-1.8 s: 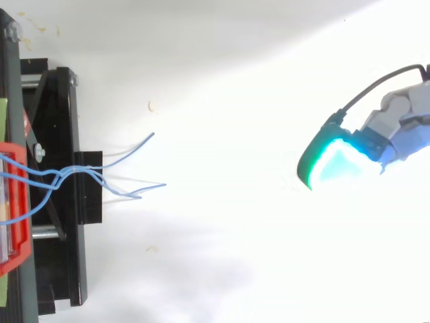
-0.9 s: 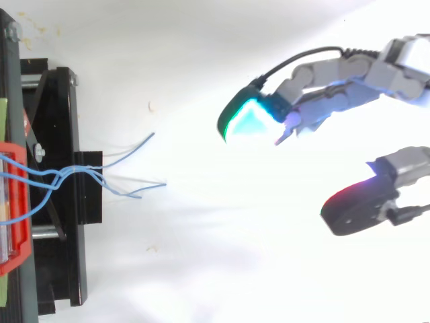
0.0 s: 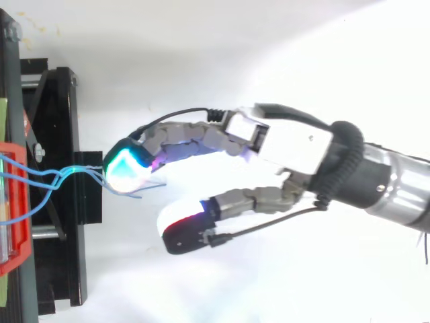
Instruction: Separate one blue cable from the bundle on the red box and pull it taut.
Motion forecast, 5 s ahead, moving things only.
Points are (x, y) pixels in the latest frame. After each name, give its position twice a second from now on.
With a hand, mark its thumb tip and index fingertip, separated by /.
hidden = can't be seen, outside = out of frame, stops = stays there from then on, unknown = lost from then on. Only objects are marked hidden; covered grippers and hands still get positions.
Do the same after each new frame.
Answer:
blue cable bundle: (67, 177) (67, 177) (67, 177) (67, 177) (67, 177) (68, 177) (69, 178) (70, 178) (70, 191) (72, 205) (73, 208)
robot hand: (159, 227)/(116, 188) (149, 222)/(113, 187) (139, 182)/(103, 144) (131, 166)/(97, 126) (102, 192)/(70, 155) (92, 199)/(64, 168) (89, 198)/(64, 174) (87, 197)/(64, 180) (87, 210)/(72, 203) (98, 231)/(84, 219) (98, 209)/(97, 223)

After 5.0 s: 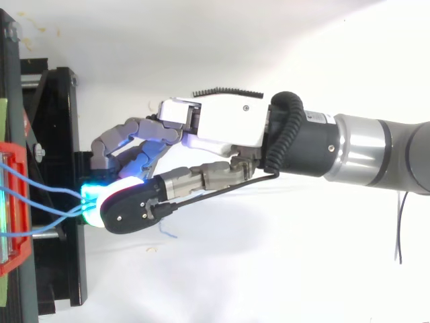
blue cable bundle: (73, 208) (79, 199) (80, 198) (82, 194) (85, 183) (88, 173) (91, 173) (94, 174) (97, 178) (100, 181) (103, 185)
robot hand: (98, 209)/(97, 223) (114, 215)/(112, 216) (132, 222)/(127, 215) (135, 203)/(133, 204) (137, 179)/(136, 186) (143, 168)/(138, 174) (147, 172)/(143, 178) (151, 176)/(148, 182) (157, 185)/(156, 190) (163, 193)/(163, 197) (169, 202)/(171, 205)

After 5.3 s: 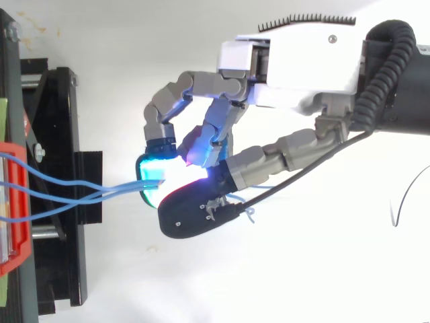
blue cable bundle: (99, 194) (101, 194) (95, 190) (74, 205) (78, 219) (79, 223) (83, 227) (98, 226) (94, 227) (81, 231) (78, 238)
robot hand: (157, 207)/(159, 205) (172, 227)/(165, 210) (144, 199)/(147, 196) (104, 214)/(116, 203) (118, 244)/(124, 231) (115, 238)/(126, 233) (122, 237)/(136, 239) (156, 259)/(169, 256) (152, 261)/(165, 254) (120, 257)/(131, 248) (110, 269)/(121, 261)

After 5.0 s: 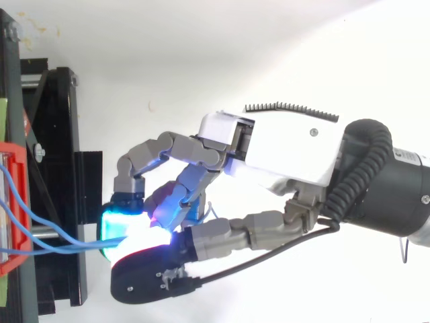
blue cable bundle: (78, 238) (93, 229) (93, 232) (89, 233) (90, 234) stops
robot hand: (110, 269)/(121, 261) (137, 260)/(146, 256) (142, 272)/(145, 263) (139, 270)/(143, 266) (141, 276)/(145, 269) (145, 285)/(147, 271) (150, 290)/(148, 273) (135, 271)/(149, 271) (140, 289)/(144, 276) (139, 285)/(144, 276) (135, 270)/(150, 272)

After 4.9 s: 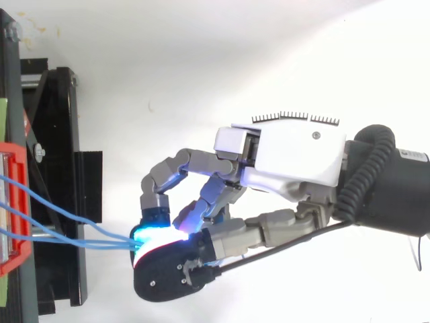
robot hand: (134, 267)/(150, 271) (138, 283)/(146, 275) (139, 284)/(146, 276) (134, 264)/(148, 269) (135, 267)/(149, 271) (141, 279)/(145, 274) (150, 293)/(152, 275) (140, 267)/(150, 270) (138, 262)/(150, 268) (145, 279)/(150, 273) (150, 288)/(149, 278)

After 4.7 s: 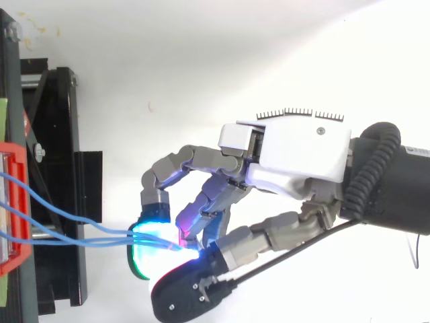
robot hand: (150, 289)/(149, 277) (150, 287)/(150, 278) (149, 285)/(150, 279) (149, 284)/(150, 280) (150, 283)/(149, 279) (150, 280)/(154, 273) (151, 279)/(154, 271) (146, 267)/(153, 270) (149, 274)/(153, 270) (152, 281)/(153, 272) (144, 262)/(151, 269)

